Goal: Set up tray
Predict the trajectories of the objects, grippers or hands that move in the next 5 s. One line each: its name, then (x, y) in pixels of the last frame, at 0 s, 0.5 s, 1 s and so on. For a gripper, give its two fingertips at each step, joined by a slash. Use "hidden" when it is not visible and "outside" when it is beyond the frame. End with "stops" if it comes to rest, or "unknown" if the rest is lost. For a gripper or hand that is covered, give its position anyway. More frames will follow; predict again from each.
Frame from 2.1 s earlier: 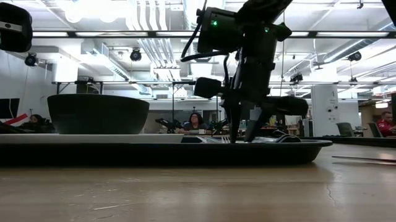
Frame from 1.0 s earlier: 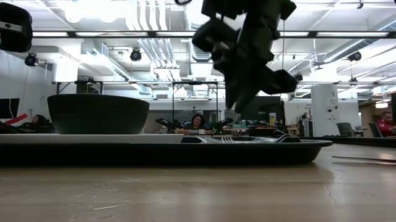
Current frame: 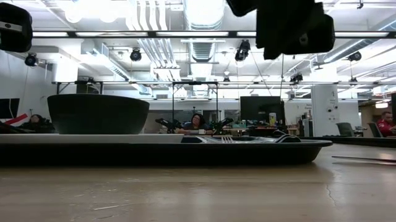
robot's right gripper: (247, 68)/(251, 75) (319, 71)/(318, 78) outside/(394, 72) outside outside outside outside outside outside outside outside

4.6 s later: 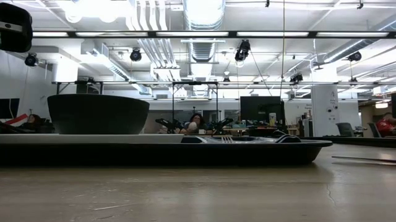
green-handled spoon: hidden hidden hidden (362, 125) (337, 106) (319, 106) (294, 119) (258, 128) (230, 129) (222, 130) (220, 134)
robot's right gripper: outside outside outside outside (356, 131)/(355, 132) (290, 126)/(293, 127) (262, 136)/(266, 138) (230, 140)/(234, 142) (215, 138)/(218, 139) (206, 135)/(208, 136) (203, 141)/(206, 142)

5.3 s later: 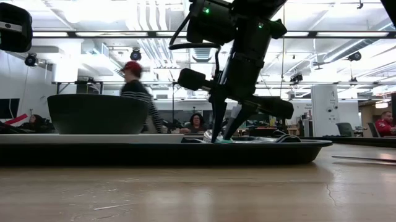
robot's right gripper: (207, 146)/(209, 147) (207, 148)/(210, 149) (202, 146)/(215, 150) (200, 142)/(210, 147) (202, 133)/(212, 136) (200, 123)/(207, 126) (248, 133)/(252, 134) (287, 135)/(288, 135) (373, 137)/(369, 134) outside outside

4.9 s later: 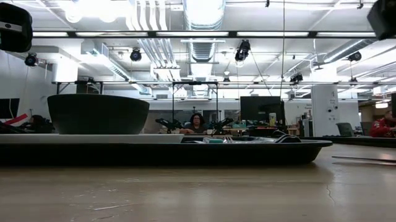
metal knife: (369, 159) (369, 159) (369, 159) (374, 159) (381, 143) hidden (371, 125) (362, 113) (285, 116) (277, 126) (269, 136)
robot's right gripper: outside outside outside outside outside outside outside (331, 132)/(332, 132) (260, 129)/(261, 129) (246, 142)/(246, 142) (243, 145)/(244, 145)

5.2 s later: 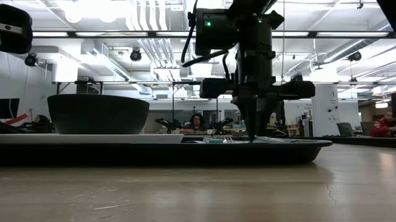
robot's right gripper: (243, 146)/(244, 146) (239, 146)/(247, 146) (229, 136)/(235, 136) (192, 117)/(199, 119) (166, 89)/(170, 90) (183, 89)/(187, 90) (211, 77)/(211, 80) (249, 70)/(248, 73) (293, 50)/(289, 54) (335, 17)/(326, 21) (344, 16)/(335, 20)

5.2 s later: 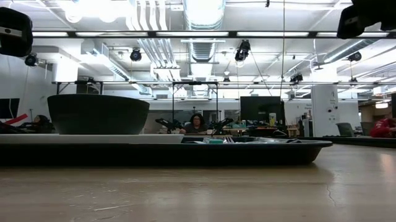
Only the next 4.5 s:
robot's right gripper: (349, 11)/(339, 16) (347, 29)/(340, 31) (351, 69)/(342, 68) (385, 47)/(374, 47) (364, 34)/(354, 35) (354, 53)/(344, 54) stops

